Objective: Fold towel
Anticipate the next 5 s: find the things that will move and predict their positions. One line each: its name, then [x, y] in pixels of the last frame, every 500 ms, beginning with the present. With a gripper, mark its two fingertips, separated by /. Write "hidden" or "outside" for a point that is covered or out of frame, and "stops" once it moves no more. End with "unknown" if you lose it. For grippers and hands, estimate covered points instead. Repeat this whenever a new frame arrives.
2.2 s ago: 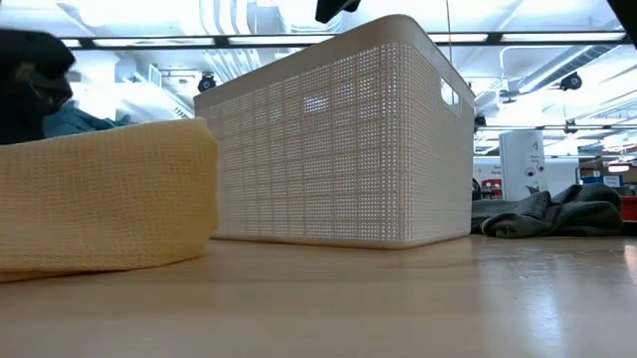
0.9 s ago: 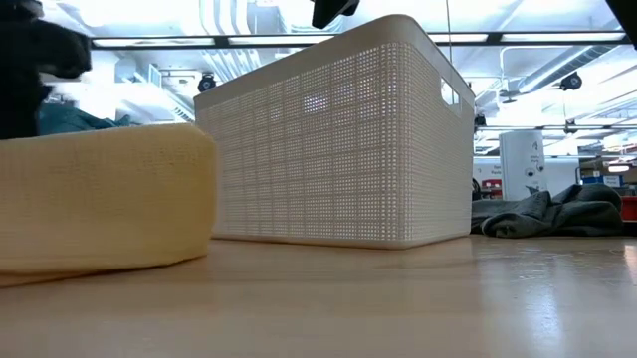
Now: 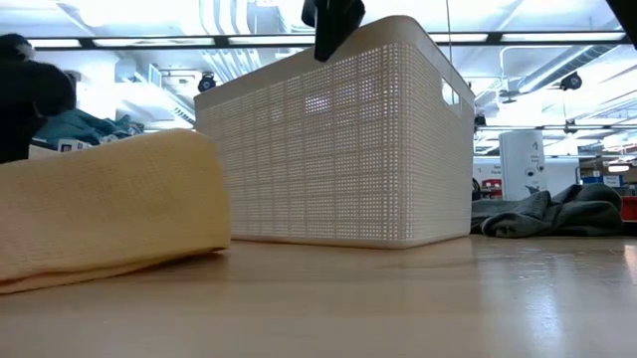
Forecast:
yellow towel: [110, 209] [119, 211] [137, 151] [124, 148] [105, 177] [90, 183] [92, 194] [99, 219] [104, 204] [112, 210] [114, 212]
pink towel: hidden [99, 244] [105, 240] [105, 241] [98, 243] [88, 245] [88, 247] [99, 258] [106, 256] [113, 260] [114, 261]
left gripper: [0, 214]/[10, 214] [10, 224]/[20, 224] [102, 82]/[112, 82] [97, 72]/[107, 72] [64, 139]/[74, 139] [52, 171]/[62, 171] [48, 184]/[58, 184] [40, 204]/[50, 204] [27, 196]/[37, 196] [5, 190]/[15, 186] [13, 98]/[29, 93]
right gripper: [316, 59]/[324, 62] [310, 58]/[318, 61] [327, 49]/[336, 52] [359, 18]/[368, 22] [313, 10]/[321, 15] [213, 24]/[220, 29] [136, 155]/[151, 162] [187, 217]/[207, 221] [148, 156]/[161, 162] [202, 186]/[217, 189] [253, 100]/[264, 106]

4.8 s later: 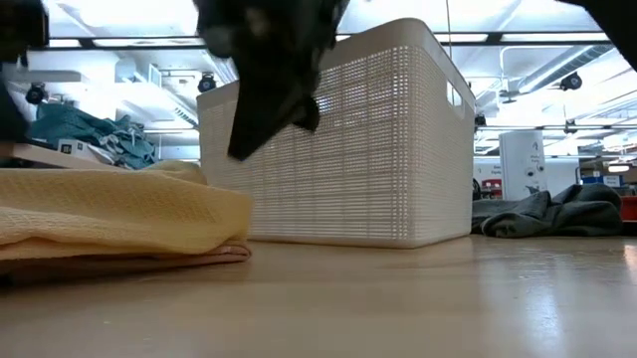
dark grey towel: [542, 213] [542, 213] [542, 213] [542, 213] [542, 213] [542, 213] [542, 213] [541, 207] [545, 180] [533, 158] [495, 142]
white plastic basket: [338, 145] [345, 148] [345, 148] [345, 148] [345, 148] [345, 148] [317, 151] [310, 152] [315, 150] stops
left gripper: [5, 149]/[25, 139] [25, 22]/[35, 24] [10, 58]/[78, 50] [46, 48]/[94, 40] [82, 38]/[110, 31] [114, 36]/[125, 30] [119, 52]/[128, 45] [119, 54]/[128, 47] [127, 44]/[136, 37] [131, 39]/[140, 31] outside
right gripper: [229, 154]/[241, 160] [289, 18]/[298, 24] [378, 16]/[386, 20] [431, 51]/[438, 54] [483, 86]/[489, 87] [533, 133]/[539, 133] [515, 195]/[532, 189] [513, 192]/[525, 190] [521, 121]/[532, 120] [526, 78]/[536, 78] outside

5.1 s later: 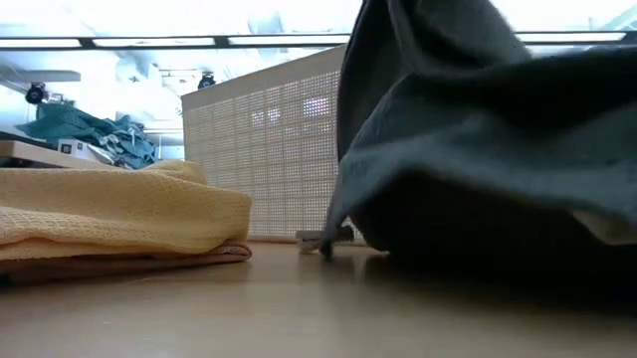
dark grey towel: [488, 139] [478, 139] [287, 65] [274, 50] [274, 50] [254, 58] [251, 80] [303, 145] [330, 161] [387, 122] [334, 166]

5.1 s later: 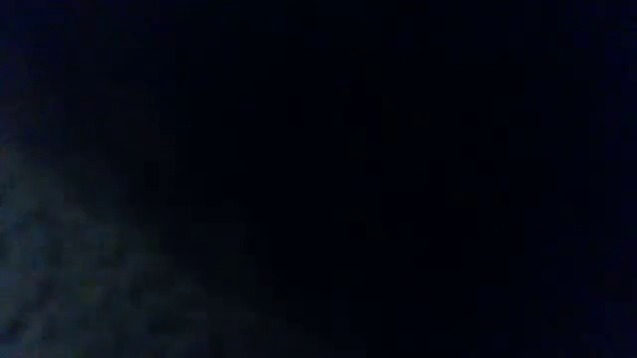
dark grey towel: [318, 179] [318, 179] [303, 206] [299, 211] [295, 210] [290, 213] [289, 214] [199, 172] [107, 114] [95, 40] [45, 70]
right gripper: outside outside [424, 84]/[452, 88] [426, 108]/[461, 119] [480, 125]/[512, 136] [543, 144]/[560, 147] [533, 173]/[556, 177] outside outside outside [85, 35]/[99, 40]

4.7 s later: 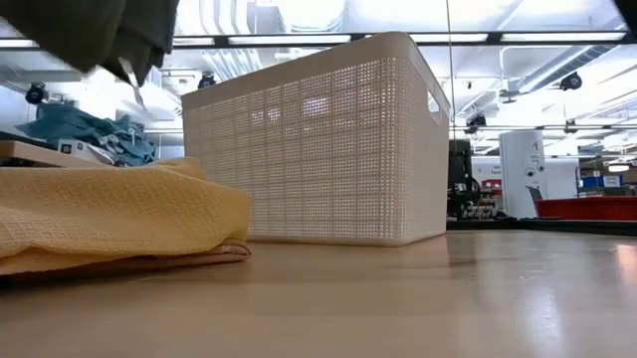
yellow towel: [114, 214] [116, 218] [128, 226] [144, 228] [139, 234] [121, 230] [99, 249] [95, 247] [91, 236] [85, 228] [70, 224]
pink towel: [114, 261] [114, 261] [118, 261] [124, 259] [119, 259] [107, 257] [99, 264] [96, 264] [92, 266] [86, 271] [72, 267]
dark grey towel: [90, 10] [71, 101] [121, 155] [139, 165] [137, 182] [127, 175] [112, 198] [107, 195] [95, 165] [79, 126] [68, 125]
left gripper: outside outside outside outside [15, 199]/[30, 199] [50, 134]/[61, 132] [15, 183]/[25, 179] [2, 165]/[11, 160] [0, 143]/[13, 124] [0, 149]/[20, 101] [0, 149]/[20, 89]
right gripper: outside [124, 79]/[139, 84] [211, 137]/[231, 146] [256, 144]/[279, 154] [297, 199]/[308, 198] [219, 111]/[231, 116] [210, 191]/[223, 194] [226, 200]/[238, 205] [218, 185]/[237, 199] [163, 149]/[204, 198] [116, 93]/[165, 172]

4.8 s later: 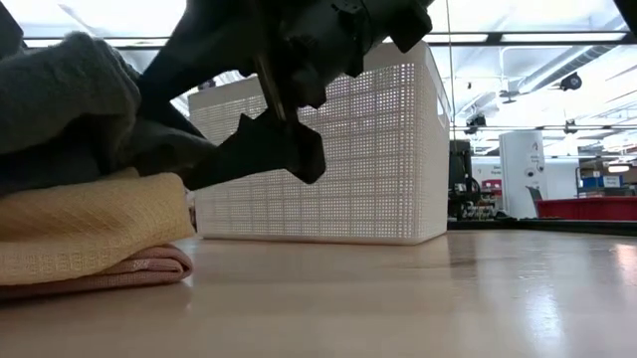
yellow towel: [85, 228] [49, 218] [36, 216] [38, 220] [40, 224] [40, 222] [42, 222] [47, 220] [50, 215] [54, 163] [133, 51]
pink towel: [85, 271] [53, 262] [39, 263] [38, 272] [40, 278] [45, 275] [45, 275] [49, 274] [55, 271] [65, 264] [82, 256]
dark grey towel: [78, 121] [54, 131] [50, 136] [59, 138] [69, 142] [62, 128] [60, 122] [45, 113] [25, 112] [25, 109] hidden
right gripper: [124, 102]/[179, 189] [105, 78]/[144, 148] [111, 85]/[142, 150] [135, 112]/[164, 180] [114, 72]/[148, 145] [112, 76]/[139, 152] [99, 96]/[132, 190] [36, 75]/[57, 189] [0, 105]/[0, 193] [36, 82]/[40, 131] [90, 10]/[99, 30]

